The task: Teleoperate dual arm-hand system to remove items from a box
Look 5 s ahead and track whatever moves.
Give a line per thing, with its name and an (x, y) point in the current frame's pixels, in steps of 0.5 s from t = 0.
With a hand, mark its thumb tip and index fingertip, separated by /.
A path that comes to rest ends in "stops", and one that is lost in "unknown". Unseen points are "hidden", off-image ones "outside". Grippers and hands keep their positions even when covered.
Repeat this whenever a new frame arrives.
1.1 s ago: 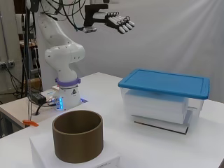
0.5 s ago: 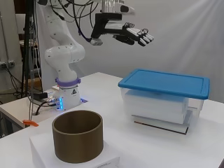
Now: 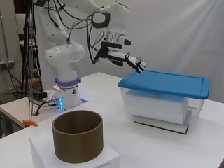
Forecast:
blue plastic lid: (166, 83) (171, 79) (177, 75) hidden hidden hidden hidden hidden hidden hidden hidden
clear plastic box: (162, 101) (167, 100) (171, 99) (172, 98) stops
white foam block: (157, 104) (160, 103) (163, 103) (164, 103) stops
red snack packet: hidden hidden (170, 87) (170, 86) (171, 86) (171, 85) (171, 85) (171, 85) (171, 72) (147, 65) (101, 94)
five-fingered robot hand: (122, 65)/(145, 65) (127, 62)/(149, 59) (132, 59)/(152, 52) (138, 47)/(154, 40) (144, 33)/(157, 27) (151, 18)/(159, 14) (153, 47)/(173, 44) (156, 74)/(182, 72) (162, 71)/(179, 70) (141, 61)/(156, 60) (100, 88)/(115, 87)

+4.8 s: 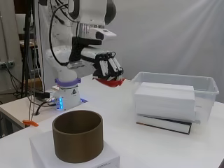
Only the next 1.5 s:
red snack packet: (110, 82) (88, 113) (75, 133) (75, 133)
five-fingered robot hand: (107, 77)/(121, 75) (91, 104)/(106, 105) (90, 105)/(108, 106) (103, 81)/(126, 80)

